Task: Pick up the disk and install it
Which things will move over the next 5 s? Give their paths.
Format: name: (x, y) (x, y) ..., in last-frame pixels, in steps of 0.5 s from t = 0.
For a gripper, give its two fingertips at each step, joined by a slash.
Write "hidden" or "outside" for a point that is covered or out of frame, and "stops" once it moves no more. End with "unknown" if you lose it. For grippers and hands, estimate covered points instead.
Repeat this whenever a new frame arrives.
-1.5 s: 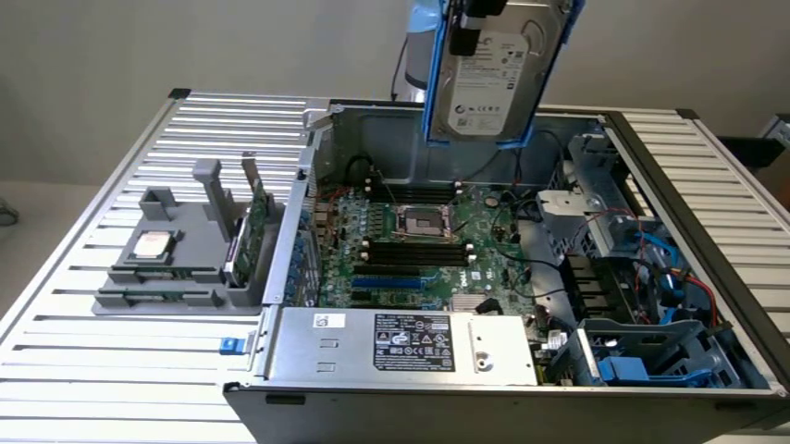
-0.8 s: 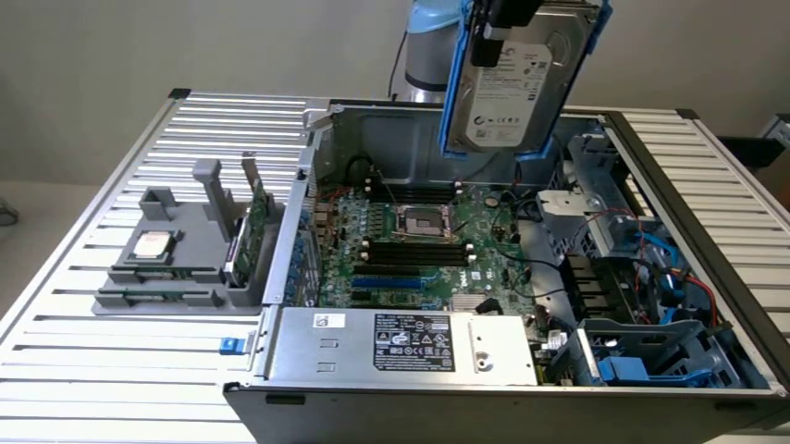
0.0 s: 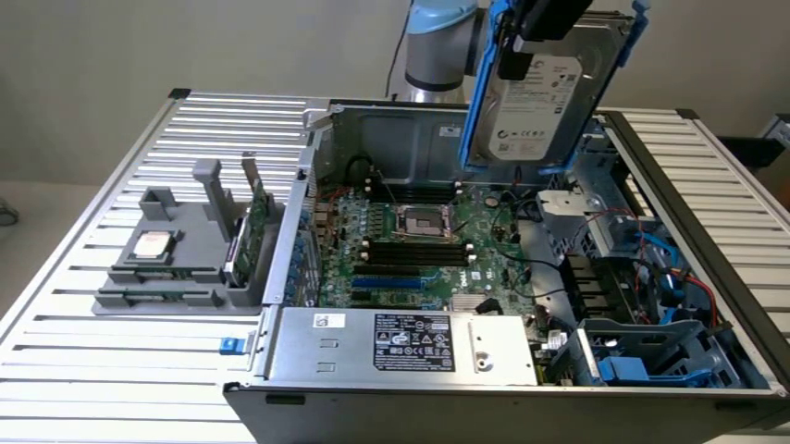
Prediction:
hard disk in blue caddy: (546, 90) (559, 98) (573, 106) (586, 113) (600, 121) (612, 128) (624, 137) (634, 147) (645, 158) (655, 169) (666, 183)
gripper: (500, 62)/(508, 76) (516, 69)/(524, 84) (528, 77)/(537, 93) (539, 85)/(549, 102) (553, 92)/(564, 110) (566, 98)/(578, 116) (575, 106)/(588, 125) (585, 115)/(599, 135) (594, 125)/(609, 147) (604, 137)/(620, 160) (616, 149)/(633, 174)

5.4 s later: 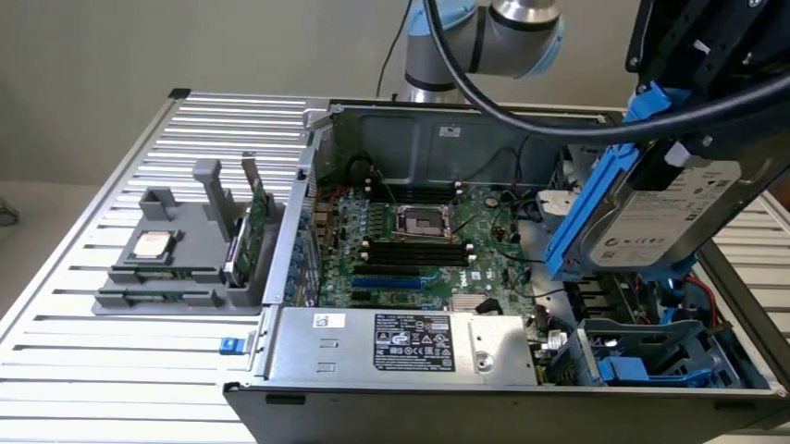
hard disk in blue caddy: (675, 194) (689, 210) (703, 227) (719, 243) (729, 261) (737, 279) (743, 294) (749, 309) (755, 324) (757, 335) (754, 337)
gripper: (626, 159)/(644, 186) (640, 173)/(660, 202) (657, 188)/(679, 219) (679, 202)/(703, 235) (699, 219)/(726, 254) (698, 238)/(724, 274) (702, 257)/(727, 294) (715, 273)/(740, 311) (729, 287)/(756, 325) (733, 295)/(759, 333) (729, 296)/(754, 334)

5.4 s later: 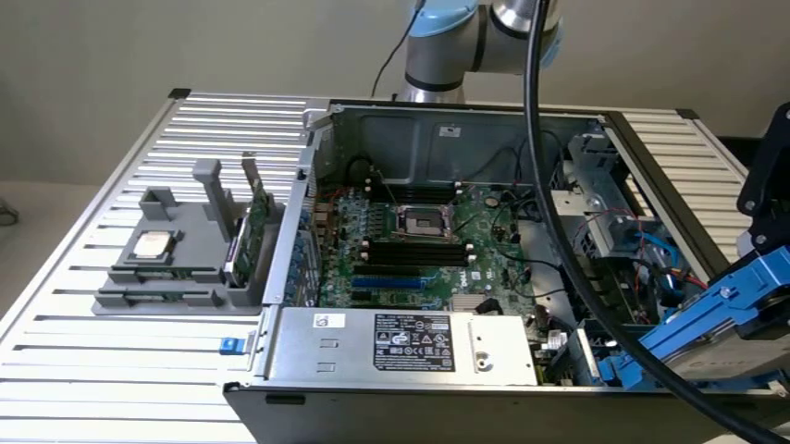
hard disk in blue caddy: (753, 337) (749, 333) (741, 318) (741, 318) (740, 319) (738, 320) (736, 322) (728, 317) (722, 311) (719, 306) (717, 302)
gripper: (729, 295)/(754, 333) (727, 291)/(752, 328) (718, 275)/(741, 310) (719, 274)/(742, 309) (718, 274)/(741, 309) (717, 278)/(739, 313) (713, 279)/(735, 313) (704, 276)/(725, 310) (696, 270)/(716, 303) (695, 265)/(715, 297) (694, 262)/(714, 294)

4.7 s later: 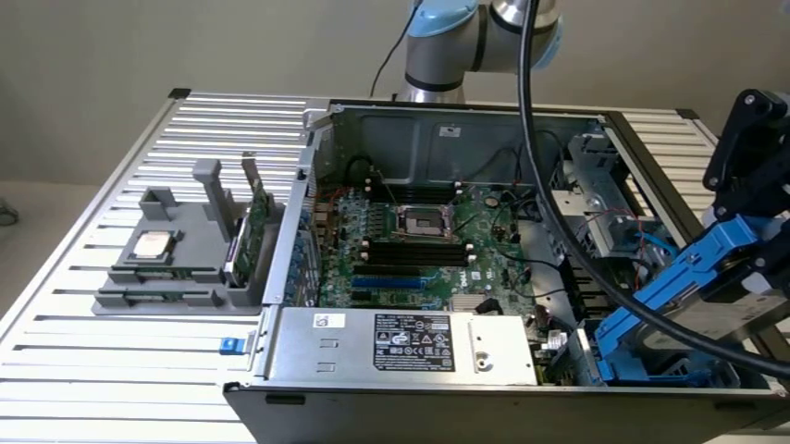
hard disk in blue caddy: (718, 305) (716, 301) (713, 297) (713, 296) (713, 297) (708, 297) (703, 296) (698, 296) stops
gripper: (695, 264)/(715, 296) (692, 260)/(711, 291) (688, 255)/(707, 286) (692, 256)/(711, 286) (689, 258)/(709, 289) (684, 261)/(703, 291) (679, 260)/(697, 290) (668, 257)/(686, 287) stops

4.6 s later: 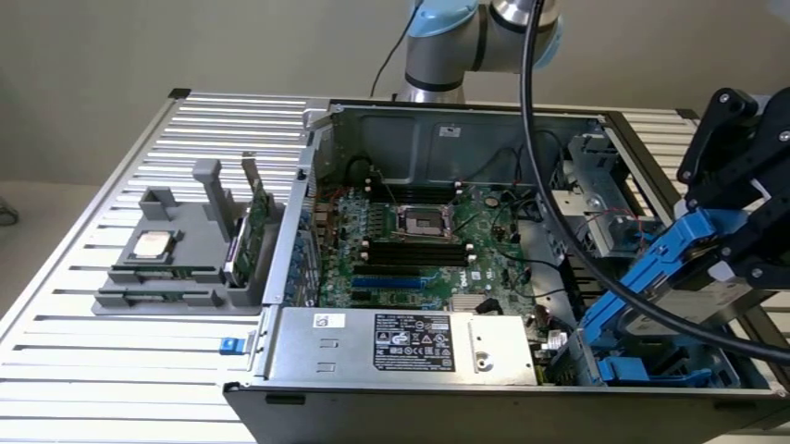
hard disk in blue caddy: (695, 294) (698, 294) (701, 295) (704, 296) (703, 298) (703, 299) (703, 301) (702, 303) (701, 305) stops
gripper: (665, 254)/(682, 284) (670, 254)/(688, 285) (676, 255)/(694, 285) (676, 256)/(694, 286) (677, 258)/(695, 288) (678, 260)/(696, 291) (676, 263)/(694, 294) (675, 265)/(693, 295) (674, 267)/(692, 298) (670, 271)/(687, 301) (668, 273)/(685, 303)

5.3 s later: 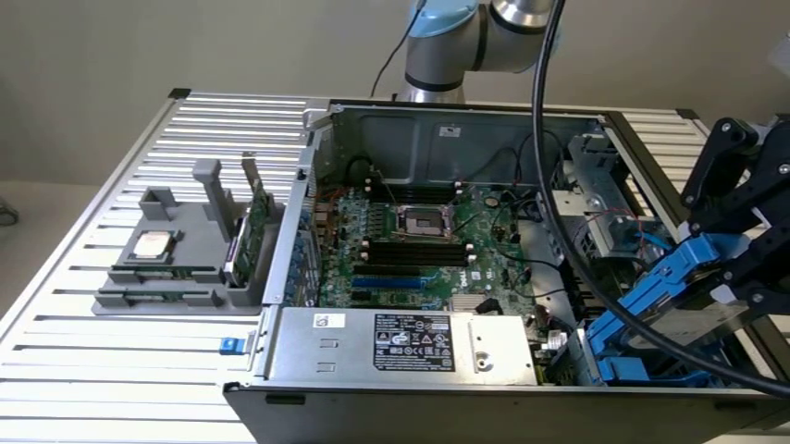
hard disk in blue caddy: (697, 312) (696, 312) (694, 313) (693, 313) (693, 313) (688, 316) (668, 332) (654, 343) (643, 351) stops
gripper: (668, 274)/(684, 304) (666, 274)/(682, 304) (664, 273)/(680, 303) (663, 274)/(678, 303) (663, 273)/(679, 303) (664, 274)/(679, 303) (662, 269)/(683, 308) (658, 255)/(694, 320) (657, 241)/(707, 331) (657, 233)/(716, 337) (657, 233)/(715, 337)

